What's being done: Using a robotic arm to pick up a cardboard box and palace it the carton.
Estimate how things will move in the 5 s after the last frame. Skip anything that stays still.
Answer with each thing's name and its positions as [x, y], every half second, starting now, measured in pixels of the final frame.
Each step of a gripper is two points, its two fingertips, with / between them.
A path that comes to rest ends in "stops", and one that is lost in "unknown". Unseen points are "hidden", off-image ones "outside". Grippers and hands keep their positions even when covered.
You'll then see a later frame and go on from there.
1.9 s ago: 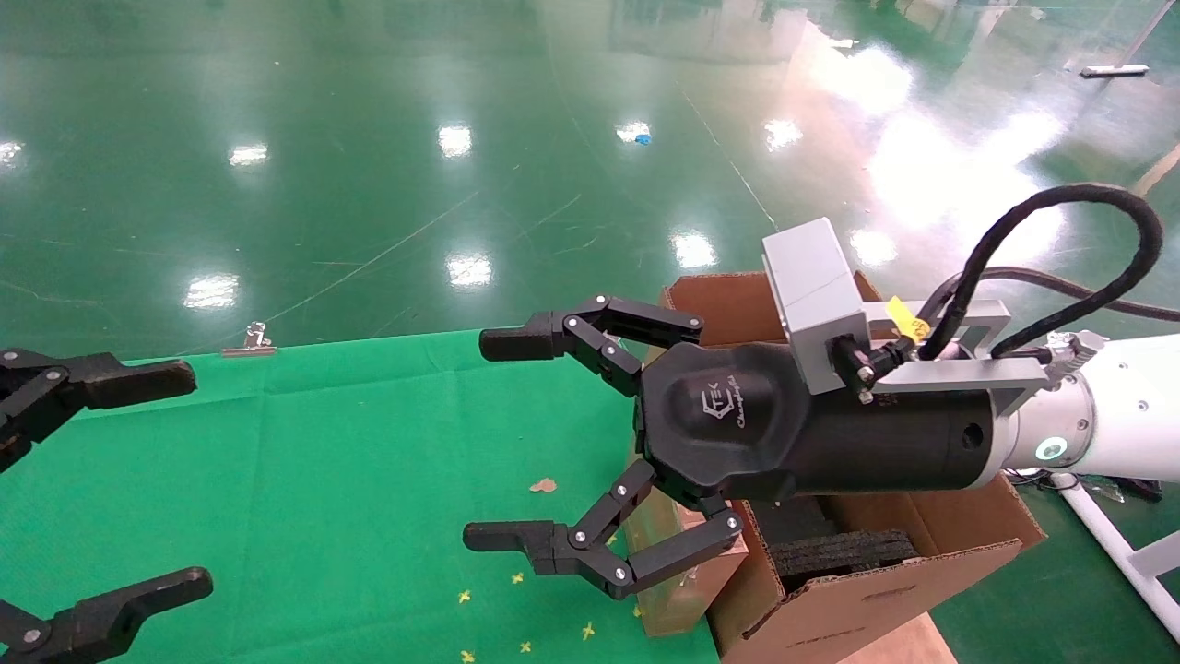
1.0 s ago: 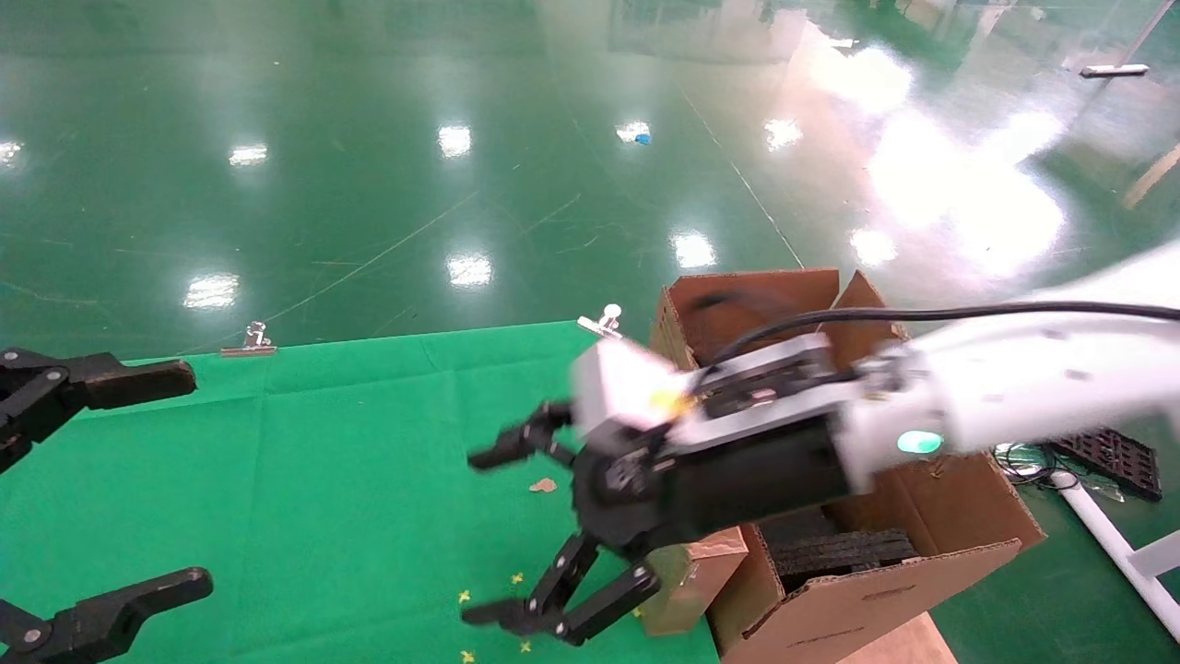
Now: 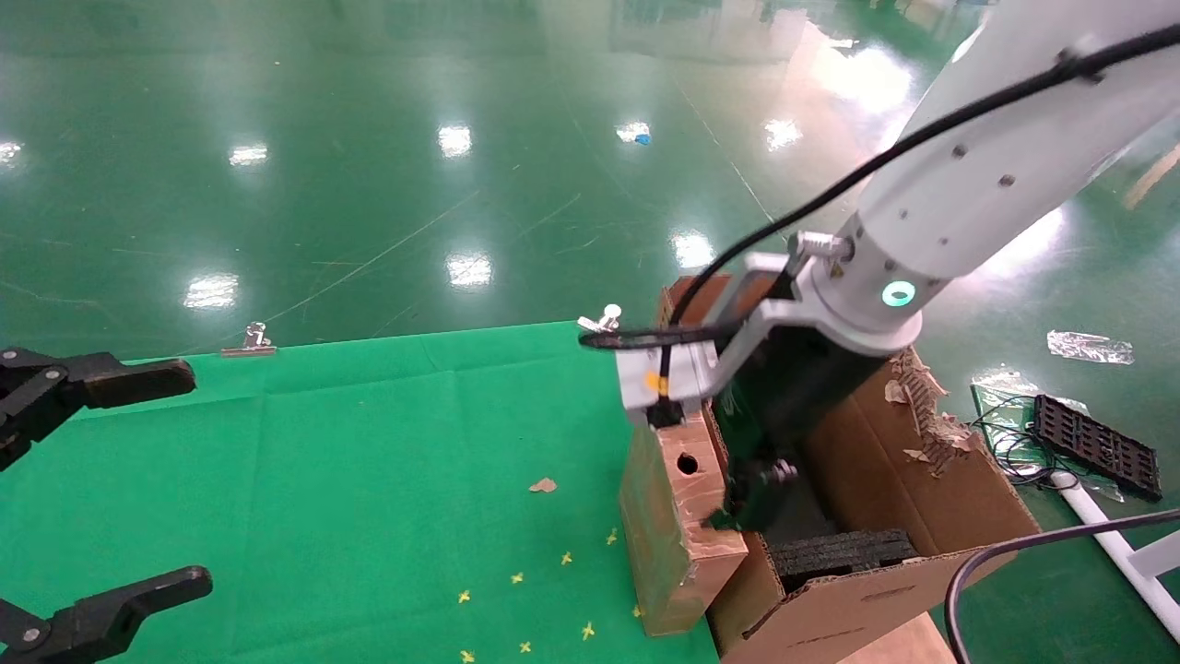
small brown cardboard box: [682, 509] [682, 509] [682, 509] [682, 509] [684, 509] [667, 460] [664, 324] [828, 212] [909, 368] [904, 417] [881, 451]
robot's right gripper: [670, 528]/[650, 438] [680, 532]/[677, 445] [644, 498]/[696, 449] [630, 504]/[690, 470] [636, 519]/[691, 487] [641, 515]/[678, 493] [651, 298]/[666, 290] [832, 240]/[845, 235] [893, 356]/[906, 354] [898, 408]/[911, 406] [864, 465]/[875, 463]

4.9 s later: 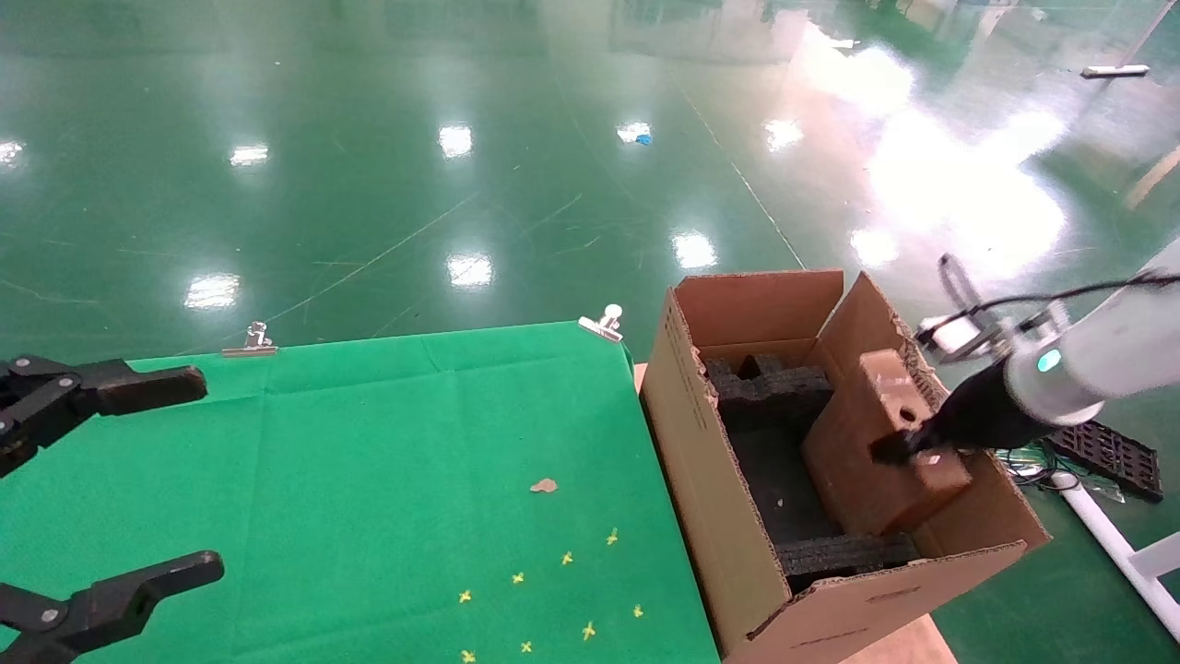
small brown cardboard box: [885, 448] [867, 461] [859, 463] [861, 465] [824, 500] stops
robot's right gripper: [871, 454]/[883, 452] [845, 485]/[855, 483] [843, 473]/[858, 470] [837, 416]/[869, 409] [831, 273]/[882, 256] [785, 251]/[837, 225] [655, 307]/[695, 268] [549, 367]/[581, 304] [475, 440]/[498, 334] [451, 524]/[464, 361] [450, 527]/[463, 361]

